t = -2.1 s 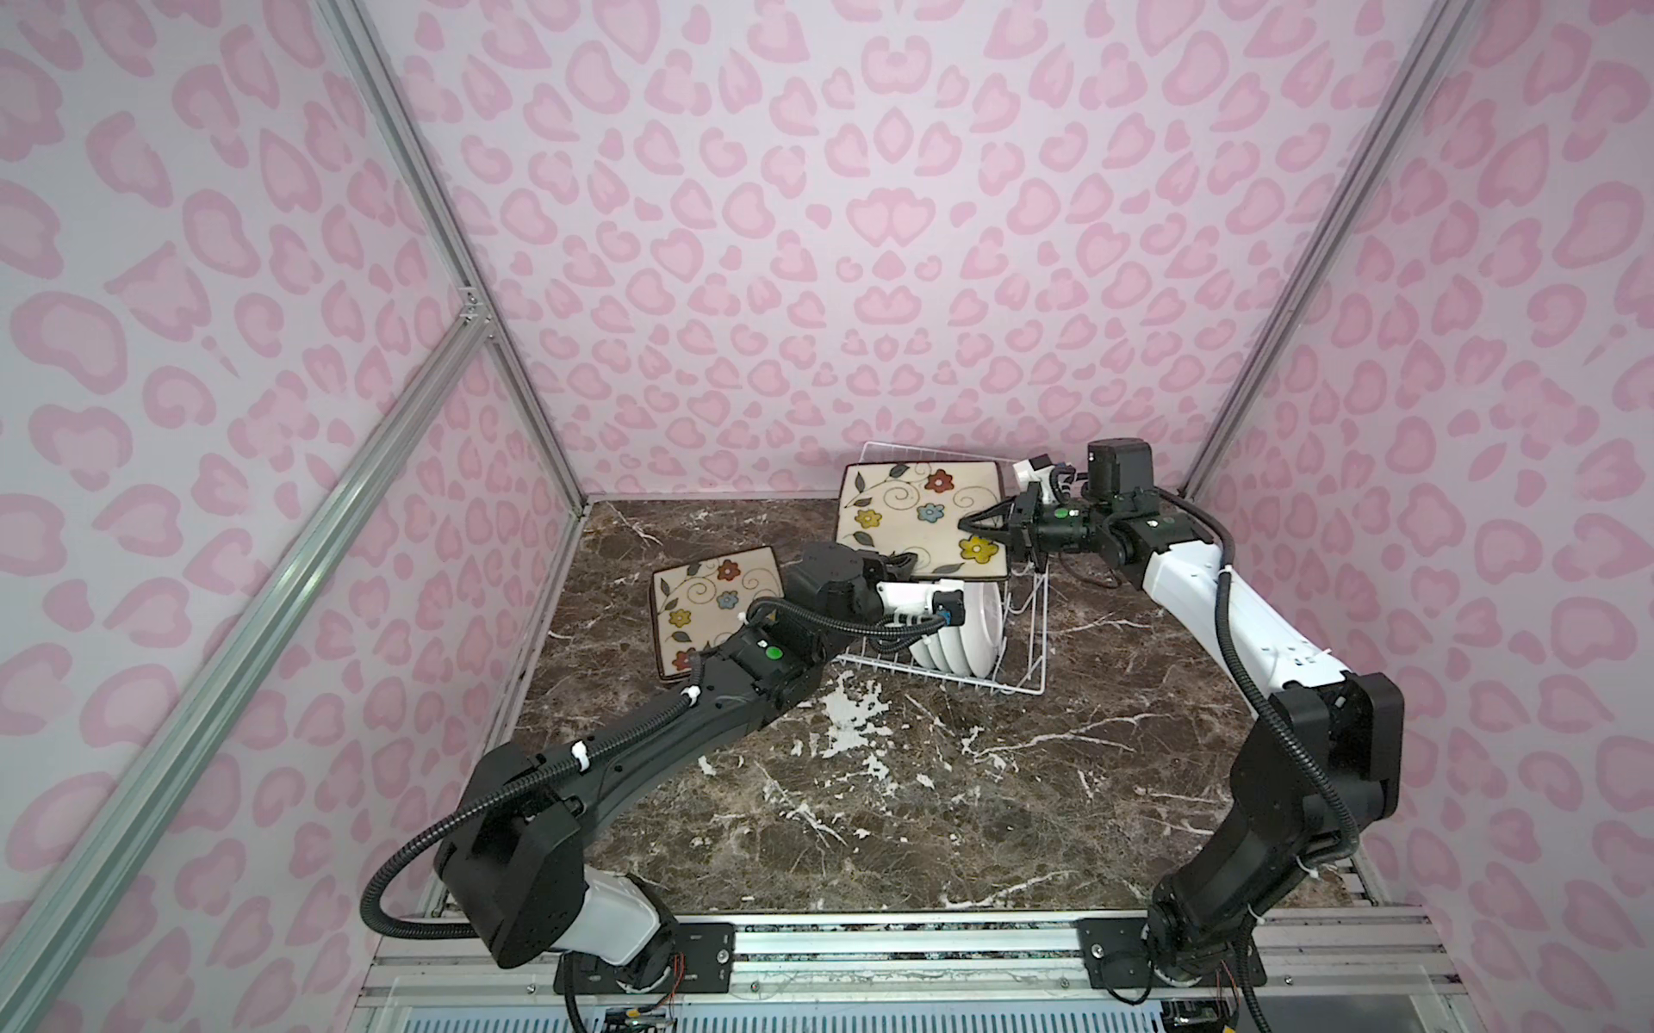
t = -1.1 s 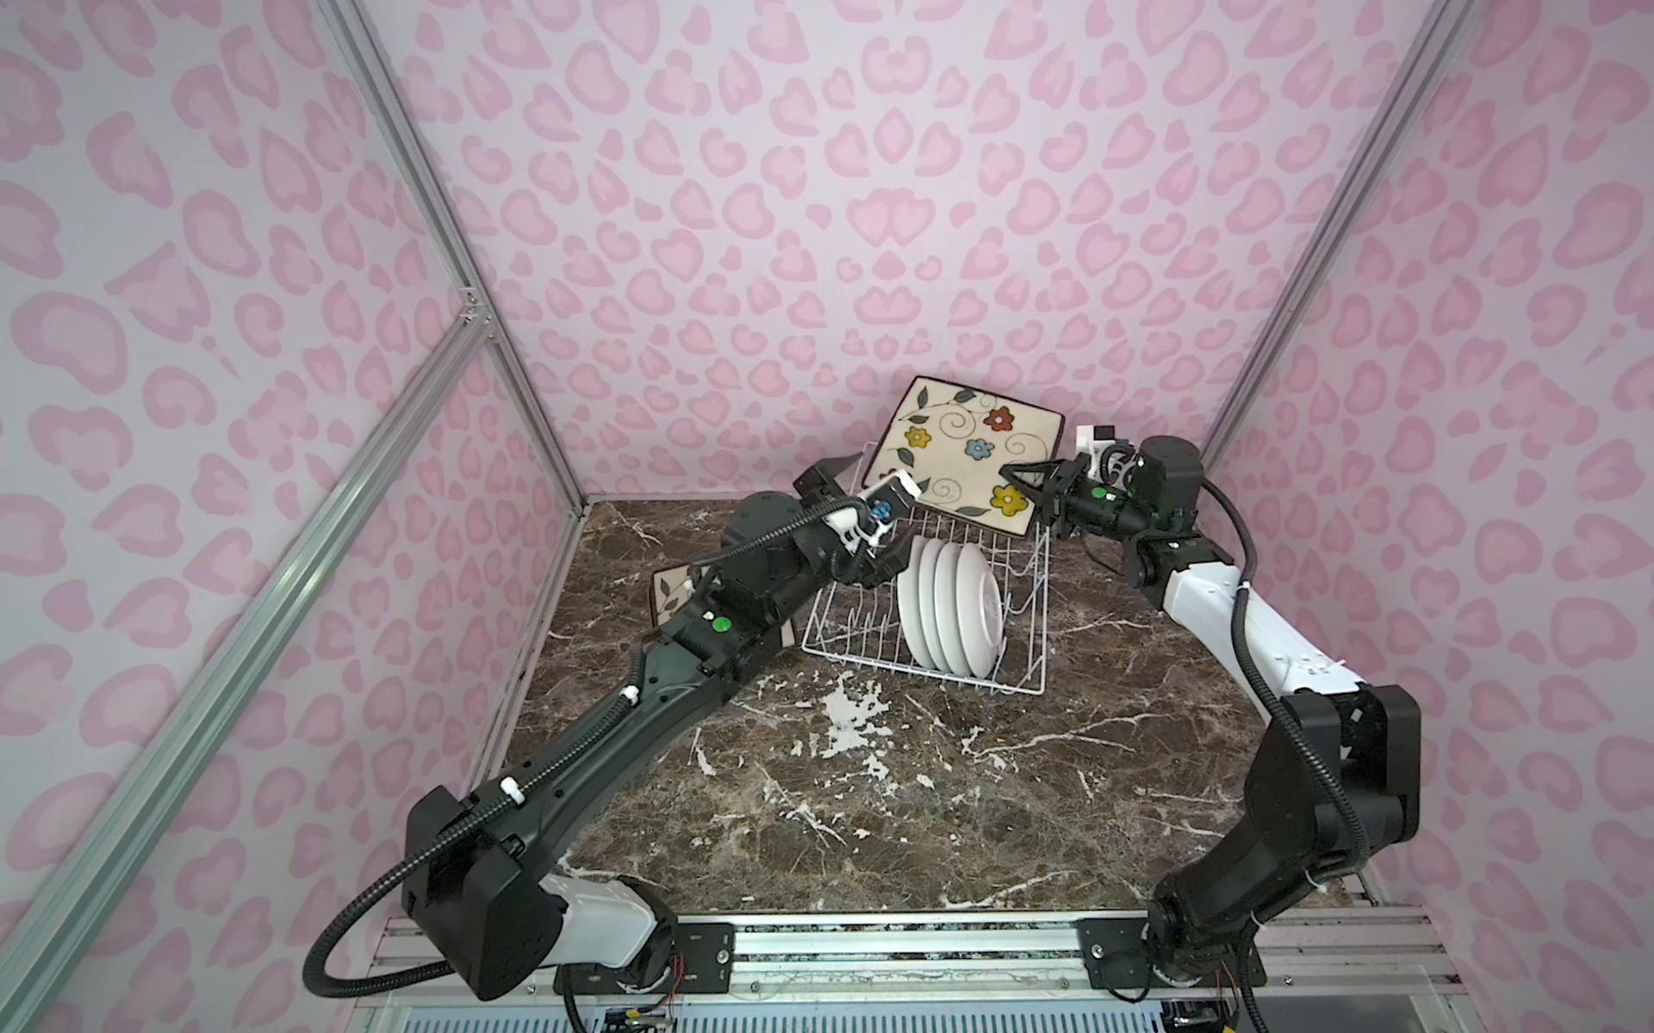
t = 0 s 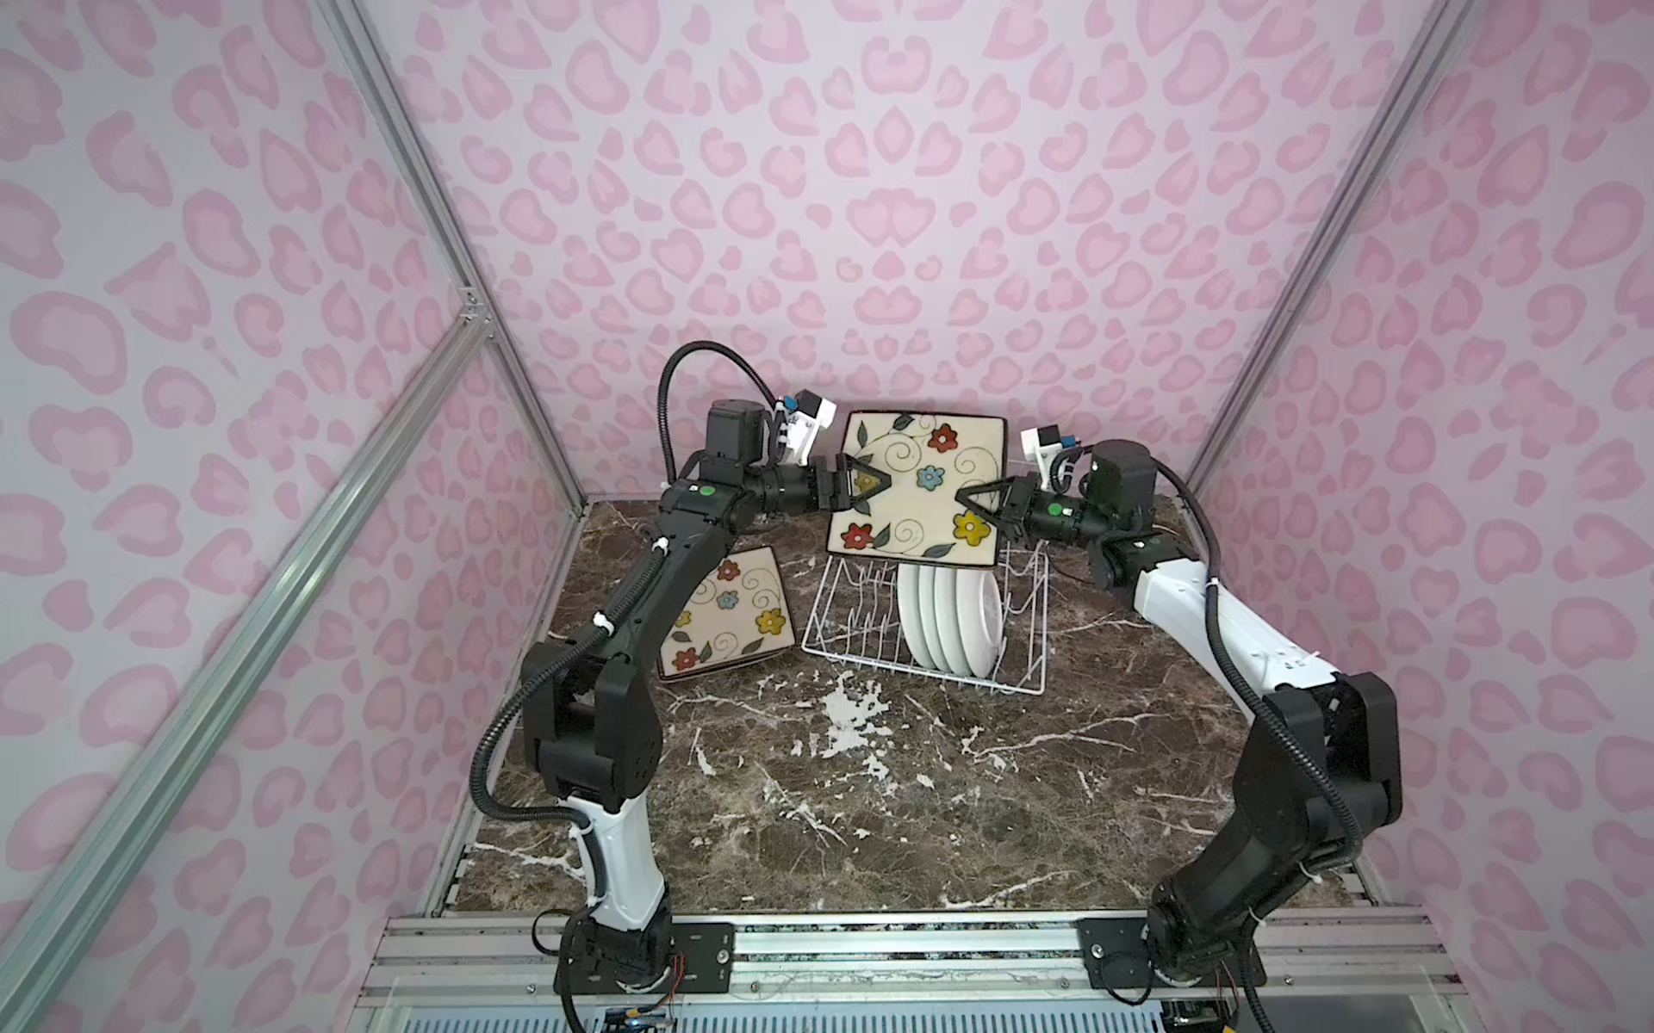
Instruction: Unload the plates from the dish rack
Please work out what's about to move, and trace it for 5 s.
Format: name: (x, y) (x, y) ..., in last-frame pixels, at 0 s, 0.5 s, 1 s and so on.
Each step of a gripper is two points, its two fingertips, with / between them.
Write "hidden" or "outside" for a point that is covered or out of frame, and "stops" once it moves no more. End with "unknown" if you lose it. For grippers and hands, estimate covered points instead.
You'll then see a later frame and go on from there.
square floral plate: (920, 488) (912, 488) (879, 479) (845, 470) (790, 492) (716, 549) (715, 573) (717, 587) (715, 601) stops
robot's left gripper: (863, 489)/(891, 482) (875, 503)/(881, 499) (876, 506)/(879, 502) (838, 489)/(841, 485) (738, 496)/(742, 492) (683, 563)/(689, 559) (680, 588)/(685, 583) (687, 603)/(691, 598) (681, 612)/(686, 604) (667, 631)/(685, 608) (654, 636)/(680, 606)
robot's right gripper: (958, 494)/(959, 497) (951, 493)/(952, 496) (954, 493)/(958, 499) (968, 466)/(997, 486) (981, 503)/(1030, 506) (973, 518)/(1025, 515) (974, 526)/(1025, 522) stops

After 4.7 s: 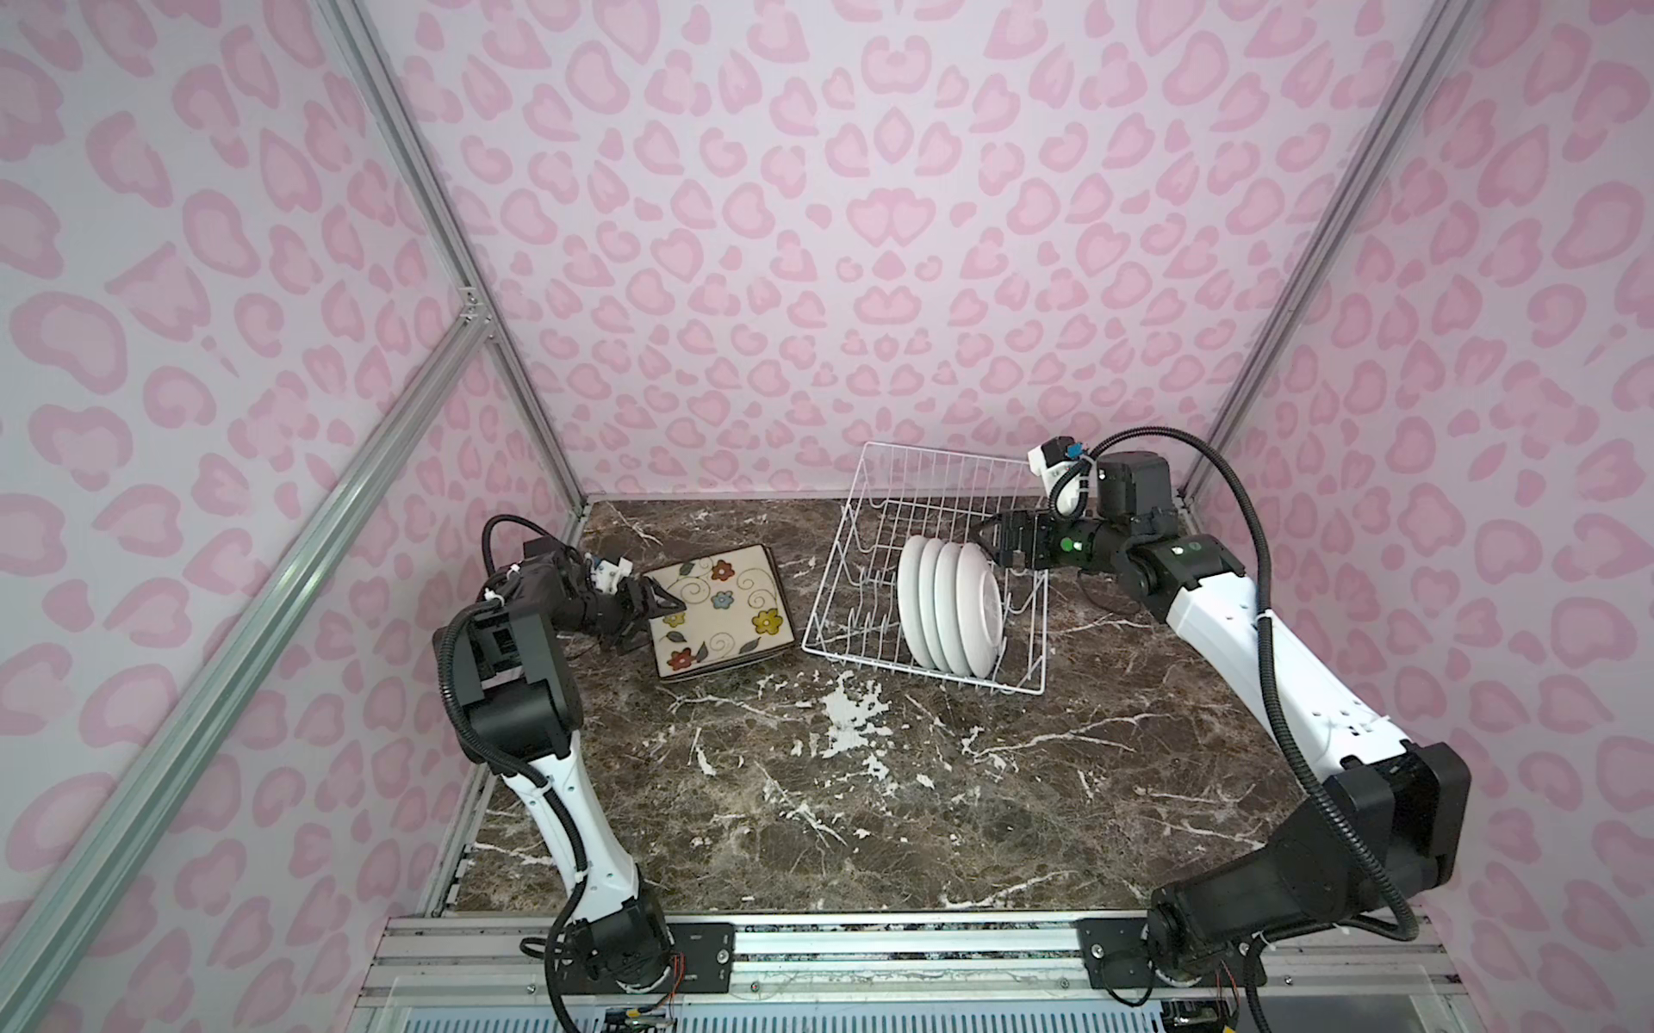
robot's left gripper: (664, 634)/(686, 607) (639, 629)/(671, 597) (648, 562)/(683, 537) (753, 530)/(787, 520) (853, 560)/(884, 554) (891, 570)/(914, 564) (916, 583)/(928, 581) (929, 584)/(933, 582) (949, 580)/(953, 577) stops
robot's right gripper: (971, 531)/(1021, 528) (971, 531)/(1021, 527) (972, 529)/(1023, 525) (986, 535)/(1043, 530) (994, 539)/(1053, 536) (997, 542)/(1057, 539) (1001, 542)/(1061, 540) (1002, 552)/(1061, 546) (1006, 557)/(1065, 549) (1009, 556)/(1068, 549) (1009, 543)/(1068, 538)

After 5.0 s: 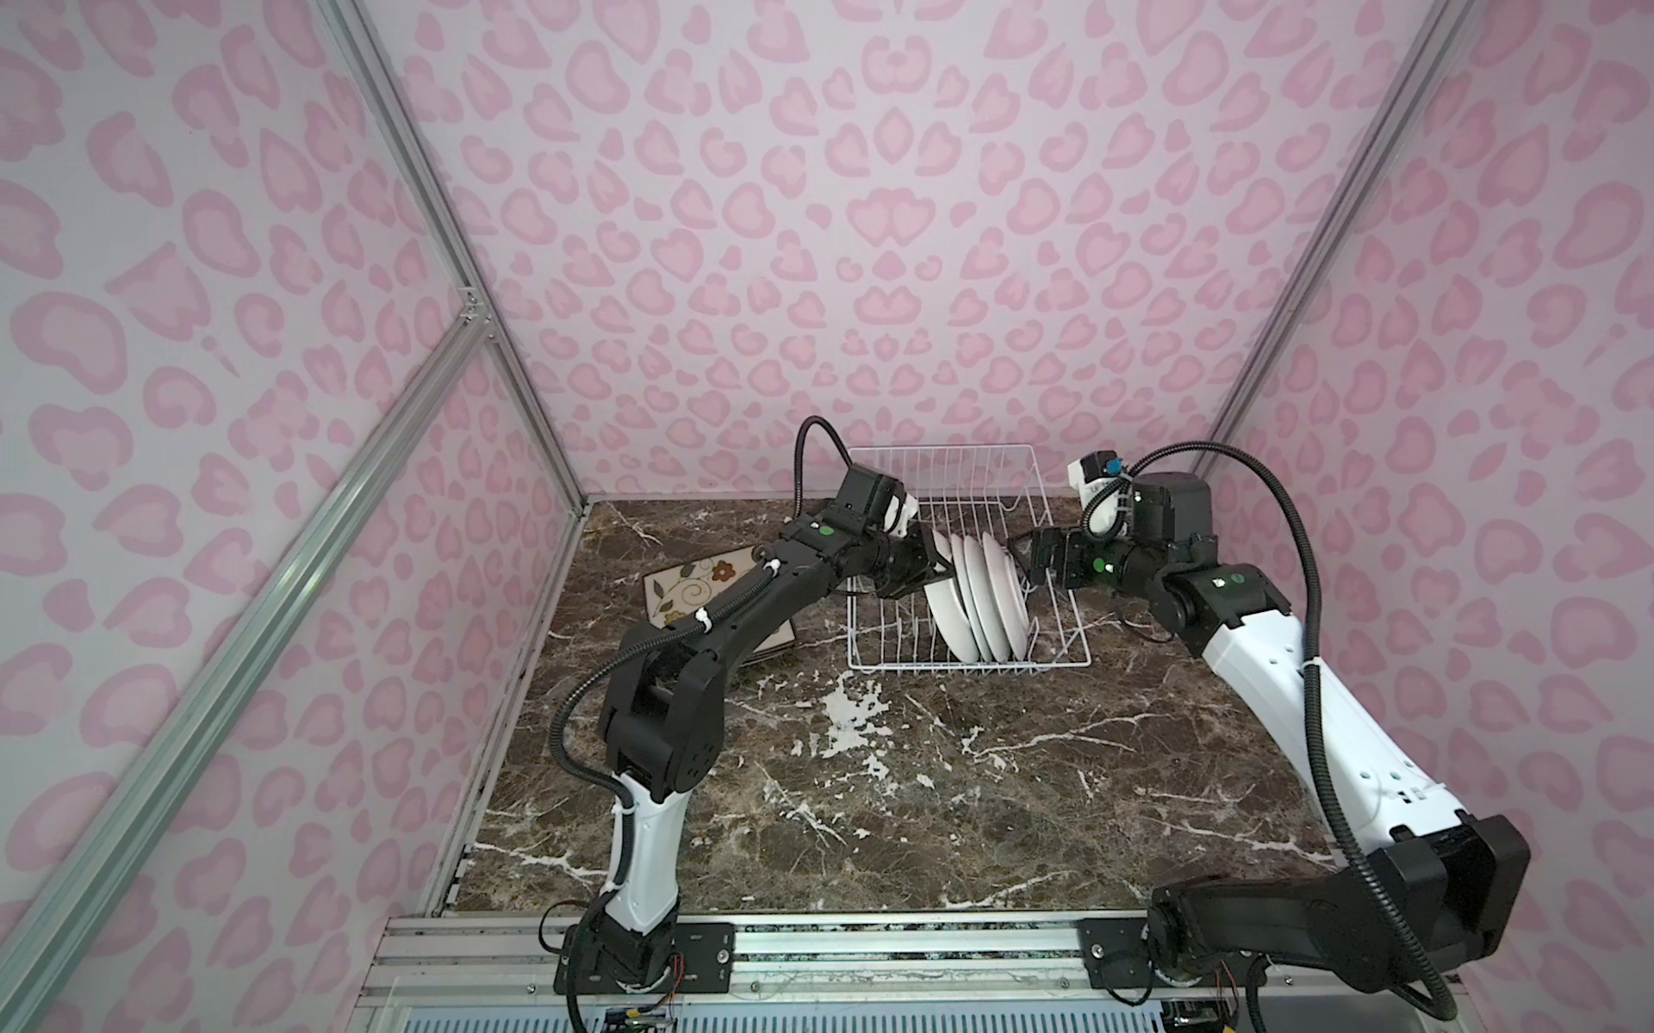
round plate with orange sunburst: (948, 597) (925, 571) (901, 545) (871, 493) (867, 495) (876, 502) (890, 511) (895, 512) (900, 513) stops
robot's left gripper: (952, 575)/(956, 572) (933, 565)/(937, 563) (914, 549)/(919, 547) (872, 491)/(878, 491) (861, 528)/(866, 533) (873, 533)/(875, 538) (889, 536)/(891, 542) (896, 540)/(897, 546) (900, 540)/(901, 546) (897, 517)/(908, 549) (888, 497)/(919, 556)
robot's right gripper: (1010, 542)/(1068, 537) (1011, 531)/(1070, 528) (1010, 521)/(1068, 521) (998, 507)/(1045, 516) (982, 480)/(1018, 499) (954, 479)/(985, 498) (935, 485)/(962, 503) (930, 500)/(946, 512) (937, 515)/(942, 521) (939, 506)/(941, 508) (966, 505)/(968, 507)

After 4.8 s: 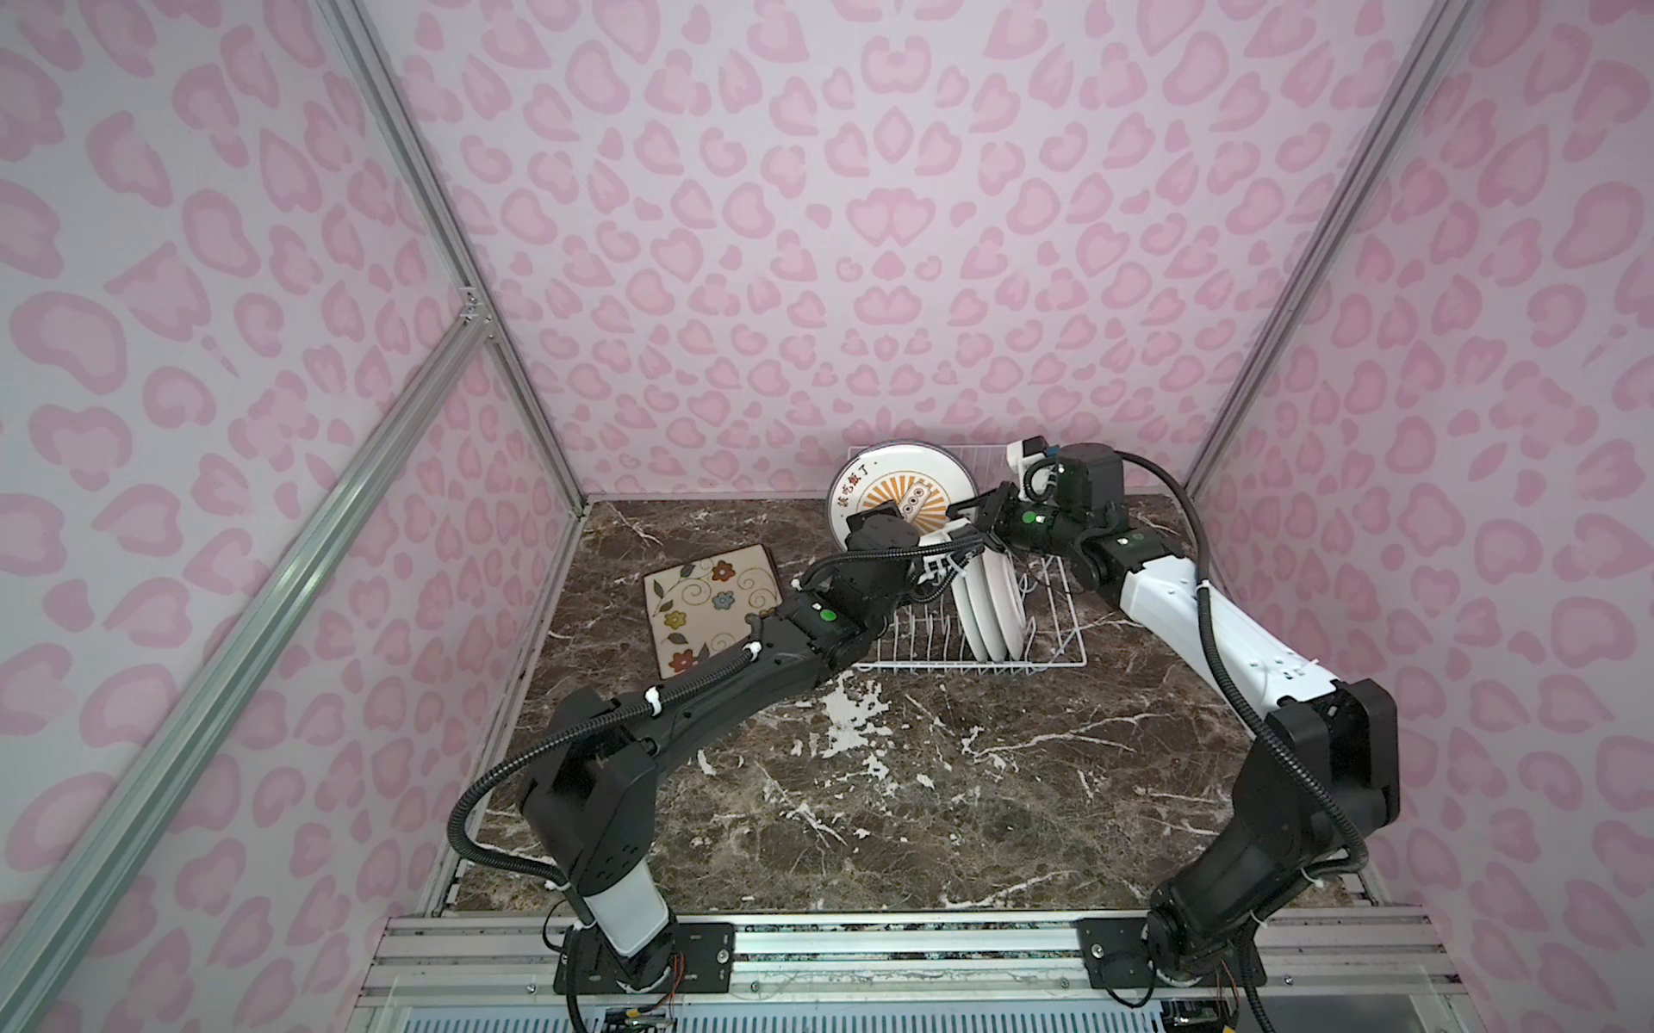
round plate with orange sunburst: (902, 504) (918, 504) (935, 504) (951, 504) (935, 507) (920, 511) (897, 534) (846, 633) (814, 721) (814, 770) (823, 767)
robot's left gripper: (890, 502)/(915, 556) (884, 495)/(923, 555) (819, 446)/(883, 473) (875, 483)/(909, 481) (890, 508)/(906, 502) (891, 510)/(894, 509) (859, 533)/(863, 532) (803, 644)/(807, 642) (776, 735)/(780, 732) (777, 782)/(782, 778) (805, 773)/(810, 770)
robot's right gripper: (950, 510)/(952, 512) (997, 496)/(999, 498) (1022, 494)/(1024, 496) (1000, 505)/(1001, 506) (978, 505)/(980, 507) (965, 497)/(972, 503) (972, 511)/(1016, 511) (955, 588)/(1004, 546) (943, 652)/(977, 585) (934, 672)/(958, 600) (934, 684)/(953, 612)

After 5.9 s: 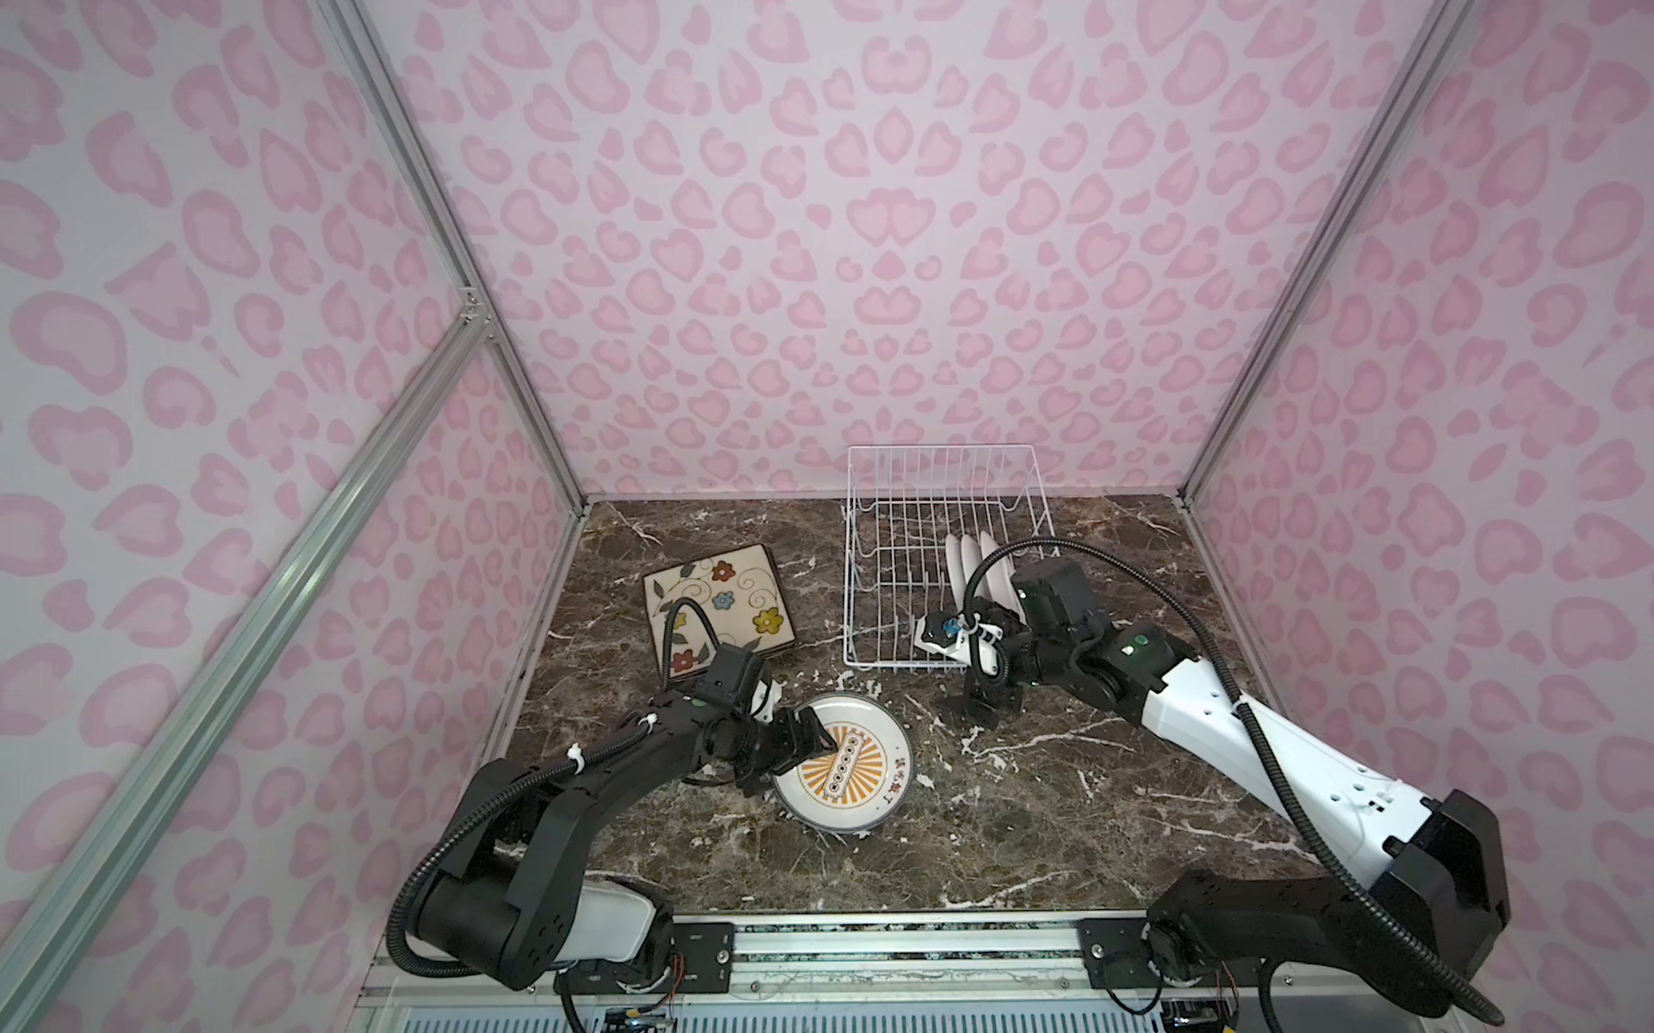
white wire dish rack: (959, 560) (959, 560) (959, 560) (959, 560) (959, 560) (959, 560) (959, 560) (954, 558) (930, 560) stops
robot's left gripper: (789, 779)/(835, 750) (758, 765)/(817, 737) (768, 616)/(834, 601) (839, 561)/(894, 551) (915, 556)/(948, 548) (940, 575)/(959, 569) (960, 578)/(966, 576) (962, 576)/(965, 574) (947, 579)/(950, 578) (945, 567)/(948, 566) (938, 562)/(941, 560)
robot's right gripper: (933, 703)/(947, 631) (934, 690)/(950, 618) (938, 649)/(969, 582) (1001, 590)/(1062, 551) (1026, 593)/(1087, 569) (1031, 585)/(1092, 561) (1030, 583)/(1092, 559) (1029, 577)/(1091, 554) stops

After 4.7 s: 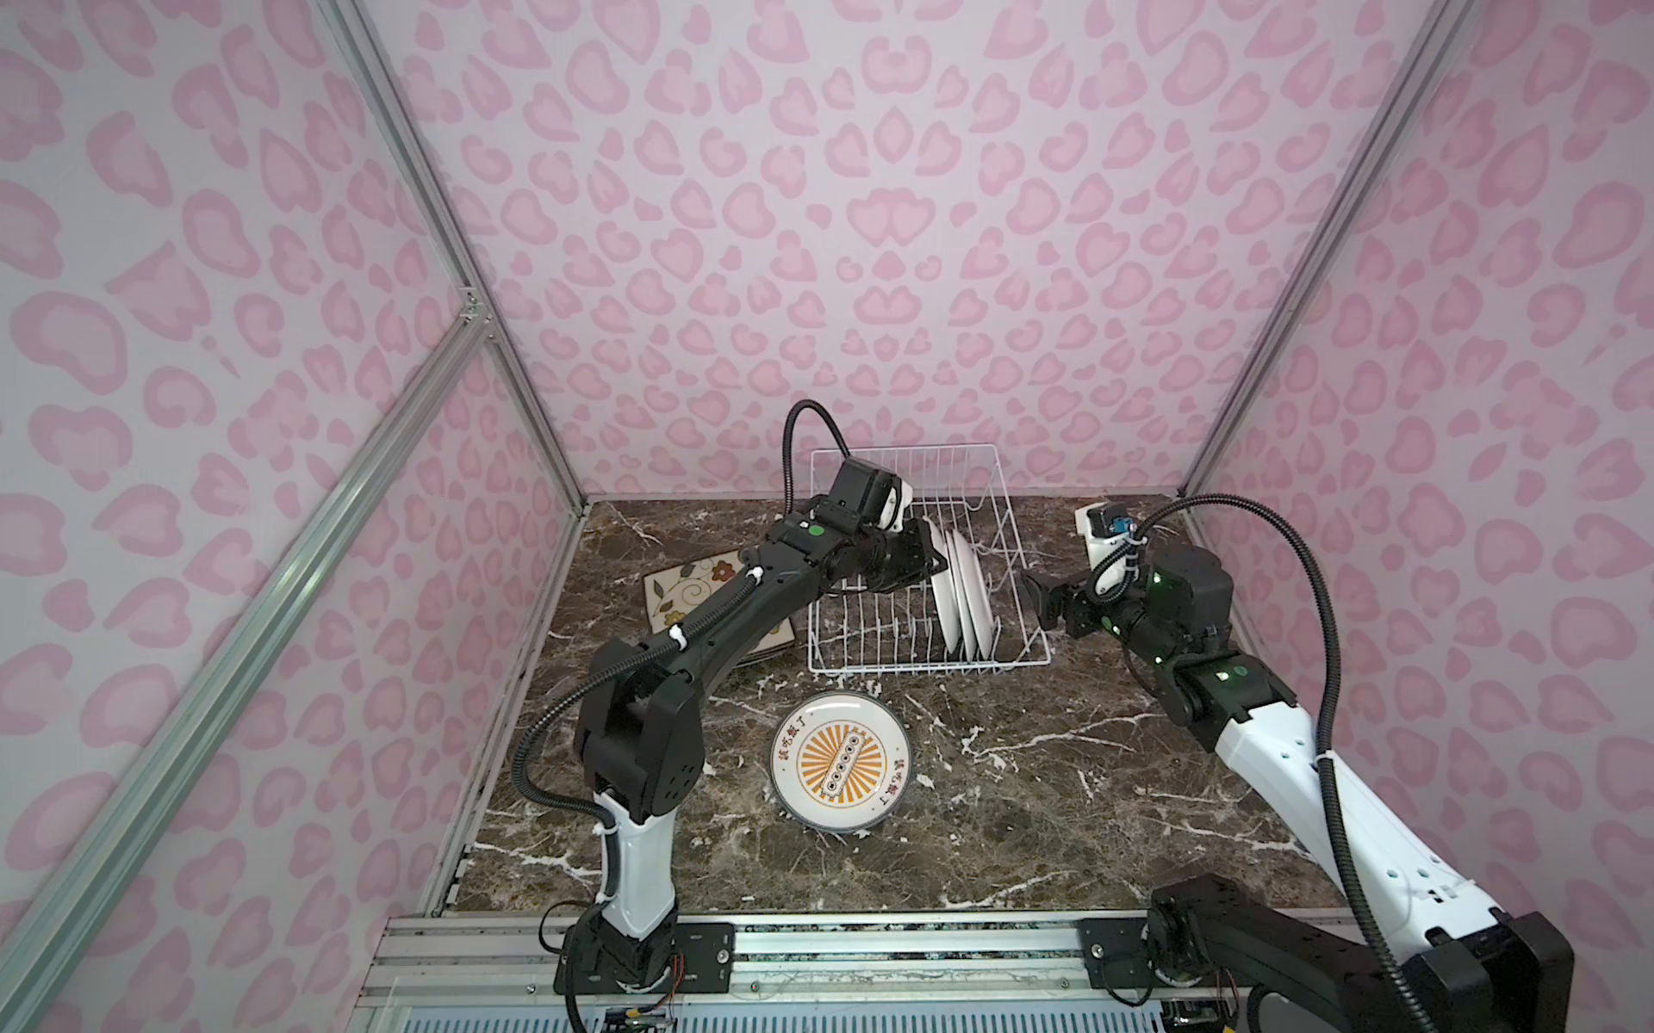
round plate with orange sunburst: (941, 586) (936, 578) (921, 573) (907, 567) (896, 556) (877, 520) (849, 483) (855, 486) (868, 496) (895, 509) (901, 509)
robot's left gripper: (941, 565)/(945, 563) (932, 558)/(936, 556) (916, 562)/(920, 560) (908, 551)/(911, 550) (897, 541)/(900, 540) (877, 515)/(881, 515) (856, 495)/(860, 496) (856, 527)/(860, 531) (871, 548)/(873, 552) (894, 558)/(895, 563) (899, 562)/(900, 567)
robot's right gripper: (1024, 572)/(1085, 550) (1024, 567)/(1085, 546) (1021, 561)/(1081, 541) (1018, 560)/(1077, 541) (1013, 537)/(1075, 523) (998, 519)/(1051, 524) (991, 489)/(1036, 502) (978, 467)/(1016, 486) (944, 465)/(981, 480) (937, 488)/(969, 501) (939, 504)/(954, 511)

